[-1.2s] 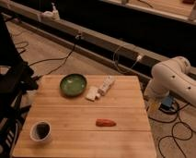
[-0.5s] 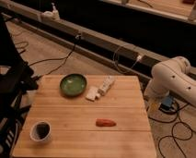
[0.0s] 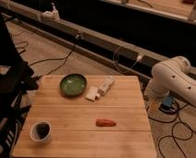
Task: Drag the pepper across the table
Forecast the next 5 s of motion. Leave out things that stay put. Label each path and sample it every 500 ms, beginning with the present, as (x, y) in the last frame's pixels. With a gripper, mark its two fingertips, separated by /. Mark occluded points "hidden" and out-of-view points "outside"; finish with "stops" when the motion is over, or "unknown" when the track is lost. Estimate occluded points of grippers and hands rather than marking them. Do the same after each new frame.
robot's right gripper: (150, 112)/(146, 94) (150, 112)/(146, 94) (146, 113)/(141, 95) (138, 116)/(133, 98) (125, 120)/(120, 102) (117, 127)/(110, 108) (115, 127)/(108, 109) (110, 131)/(103, 113) (104, 130)/(98, 115) (100, 125)/(99, 121) (102, 122)/(101, 121)

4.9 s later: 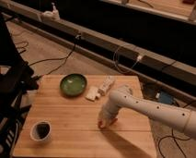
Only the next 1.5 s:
red pepper: (107, 123) (114, 121) (125, 120) (133, 121)
robot's right gripper: (101, 123)/(100, 122) (107, 121)/(106, 120) (118, 120)/(117, 119) (126, 119)/(126, 118)

